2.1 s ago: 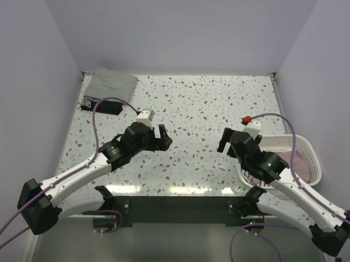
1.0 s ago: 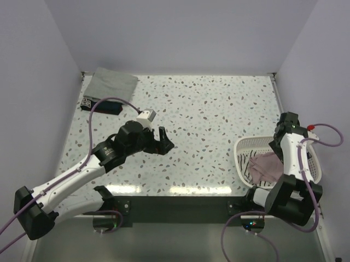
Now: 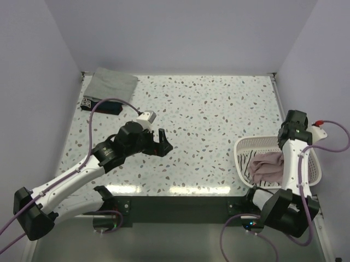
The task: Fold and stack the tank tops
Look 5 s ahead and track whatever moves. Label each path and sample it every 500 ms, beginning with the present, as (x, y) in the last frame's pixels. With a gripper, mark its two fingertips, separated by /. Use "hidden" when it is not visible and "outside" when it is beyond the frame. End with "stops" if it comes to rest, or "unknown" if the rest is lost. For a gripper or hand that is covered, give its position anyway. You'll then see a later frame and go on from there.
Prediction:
pink tank top: (279, 166) (230, 149) (181, 133) (182, 136) (182, 136) (182, 136) (182, 136) (182, 136) (181, 129) (181, 123) (178, 115)
robot's left gripper: (156, 143)/(172, 147) (141, 124)/(159, 124) (130, 125)/(148, 122) (138, 156)/(149, 152) (147, 155)/(153, 153) (149, 155)/(154, 153) (151, 155)/(154, 153) (156, 154)/(156, 154) (146, 145)/(146, 145) (116, 83)/(116, 83) (130, 64)/(130, 64)
robot's right gripper: (288, 152)/(288, 152) (251, 67)/(251, 67) (184, 117)/(198, 119) (175, 149)/(184, 148) (162, 153)/(166, 152) (157, 156)/(163, 154) (157, 157)/(161, 156) (163, 156)/(163, 156) (200, 128)/(200, 128) (251, 85)/(251, 85) (222, 64)/(222, 64)

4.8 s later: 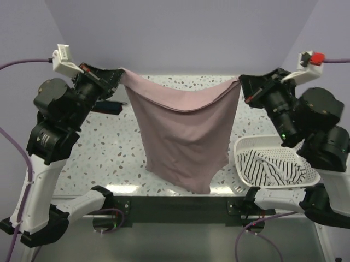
pink tank top: (184, 130) (167, 83) (164, 72) (174, 120) (176, 137) (177, 139) stops
robot's left gripper: (123, 69)/(123, 69) (134, 29)/(134, 29) (117, 39)/(117, 39) (134, 161)/(134, 161) (132, 172)/(132, 172) (126, 157)/(133, 152) (137, 126)/(140, 124) (137, 124)/(140, 122) stops
robot's right gripper: (239, 74)/(239, 74) (209, 37)/(209, 37) (219, 62)/(219, 62) (221, 161)/(221, 161) (224, 170)/(224, 170) (224, 167)/(232, 171) (164, 167)/(172, 166) (133, 175)/(139, 173) (133, 182)/(138, 180) (139, 183)/(139, 183) (149, 184)/(149, 184)

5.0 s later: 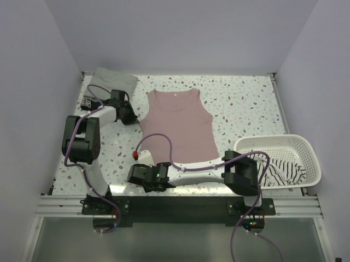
robot's left gripper: (138, 121)/(138, 121) (136, 120)/(140, 118) (140, 127)/(143, 126) (140, 125)/(140, 125) (140, 124)/(140, 124) (140, 124)/(140, 124) (140, 122)/(140, 122) (138, 119)/(138, 119) (142, 114)/(142, 114) (155, 111)/(155, 111) (168, 112)/(168, 112)
robot's right gripper: (149, 184)/(149, 184) (140, 181)/(143, 180) (142, 178)/(147, 176) (138, 176)/(144, 174) (133, 184)/(138, 181) (135, 183)/(136, 183) (139, 184)/(139, 184) (137, 183)/(137, 183) (147, 175)/(147, 175) (166, 181)/(166, 181) (172, 183)/(172, 183)

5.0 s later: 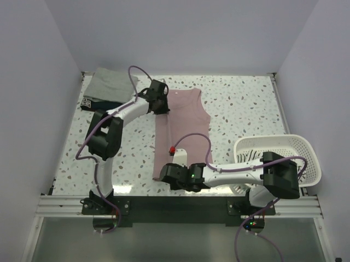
robot's left gripper: (167, 112)/(167, 112) (172, 115)/(172, 115) (168, 110)/(176, 109) (164, 124)/(169, 123) (167, 125)/(172, 124) (166, 125)/(171, 124) (167, 125)/(171, 124) (166, 125)/(171, 125) (166, 125)/(171, 125) (167, 124)/(174, 124) (175, 119)/(183, 119)
robot's right gripper: (172, 183)/(172, 183) (174, 184)/(174, 184) (185, 161)/(195, 162) (193, 152)/(198, 152) (178, 175)/(184, 174) (177, 176)/(183, 175) (178, 175)/(180, 175) (177, 176)/(177, 176) (178, 180)/(181, 179) (200, 136)/(210, 138) (207, 123)/(214, 124)

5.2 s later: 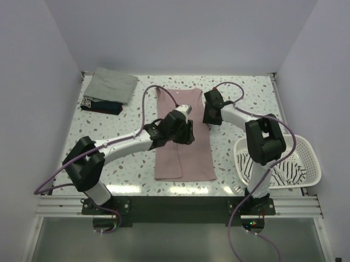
robot's left gripper: (186, 138)/(194, 139) (206, 173)/(214, 178) (210, 172)/(218, 176) (213, 175)/(218, 178) (215, 175)/(215, 175) (201, 181)/(201, 181) (191, 185)/(191, 185) (178, 185)/(178, 185) (170, 186)/(170, 186) (169, 186)/(173, 187) (162, 159)/(167, 158)
robot's right gripper: (207, 122)/(213, 123) (209, 119)/(210, 120) (208, 119)/(208, 119) (207, 119)/(207, 119) (207, 119)/(207, 119) (214, 120)/(214, 120) (212, 120)/(212, 120) (194, 117)/(194, 117) (186, 117)/(186, 117) (183, 116)/(189, 116) (189, 106)/(198, 107)

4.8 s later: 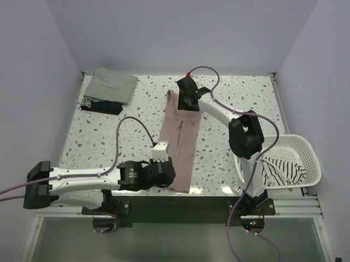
pink tank top: (179, 140) (179, 140) (179, 140) (179, 140) (179, 140) (177, 149) (179, 148) (180, 142) (180, 137) (180, 135) (180, 134)
robot's left gripper: (170, 173)/(175, 173) (148, 161)/(155, 160) (144, 176)/(153, 174) (146, 179)/(153, 178) (150, 180)/(153, 180) (155, 189)/(155, 189) (152, 191)/(152, 191) (160, 161)/(160, 161) (162, 144)/(162, 144) (163, 132)/(163, 132) (157, 125)/(167, 122)
robot's right gripper: (183, 108)/(192, 108) (187, 134)/(195, 134) (185, 172)/(195, 171) (187, 190)/(198, 190) (183, 191)/(190, 192) (189, 197)/(189, 197) (193, 195)/(193, 195) (197, 170)/(197, 170) (192, 153)/(192, 153) (191, 141)/(191, 141) (194, 131)/(207, 132)

